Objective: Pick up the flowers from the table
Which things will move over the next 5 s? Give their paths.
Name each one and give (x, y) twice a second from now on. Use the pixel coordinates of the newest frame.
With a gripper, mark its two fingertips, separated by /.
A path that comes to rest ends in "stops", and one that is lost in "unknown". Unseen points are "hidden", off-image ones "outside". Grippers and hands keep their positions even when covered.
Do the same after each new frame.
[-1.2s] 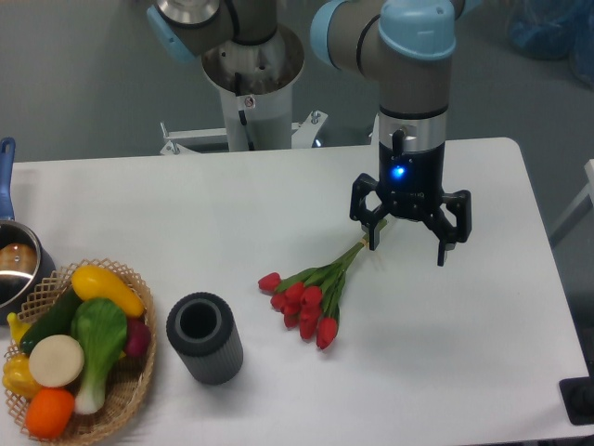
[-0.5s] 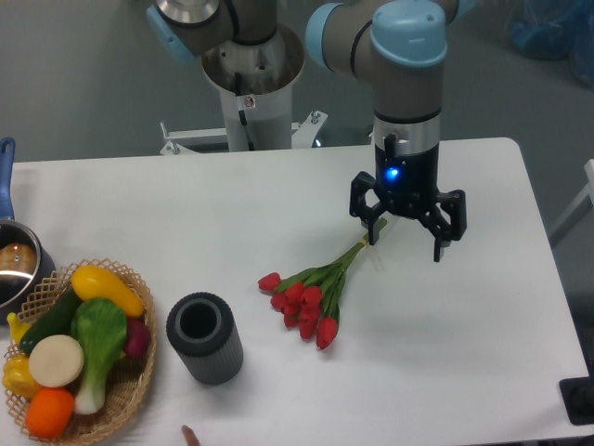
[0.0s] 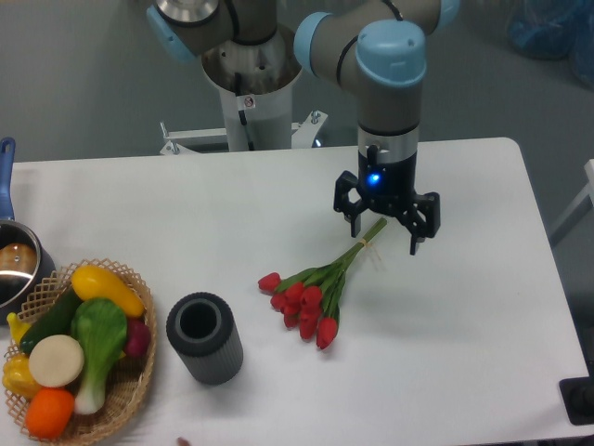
gripper: (412, 249)/(358, 233) (386, 239)/(339, 222) (383, 235)/(341, 213) (378, 249)/(334, 228) (375, 257)/(336, 232) (370, 263)/(331, 237) (367, 261)/(329, 235) (364, 260)/(333, 240) (359, 258)/(337, 244) (352, 255)/(341, 248) (354, 255)/(345, 250)

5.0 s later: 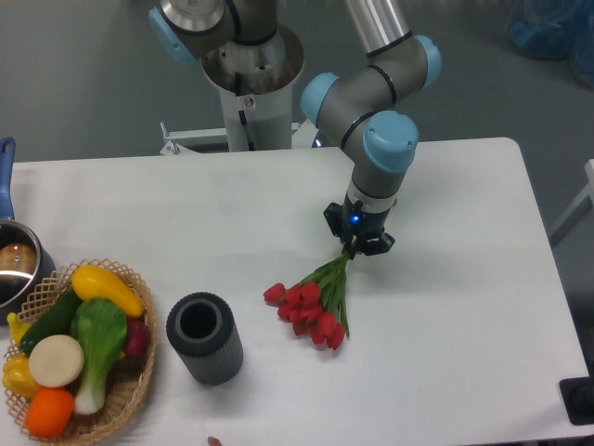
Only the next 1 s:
bunch of red tulips: (325, 287) (342, 299) (357, 324)
gripper: (354, 255)/(345, 250) (371, 263)/(362, 258) (389, 288)/(378, 284)

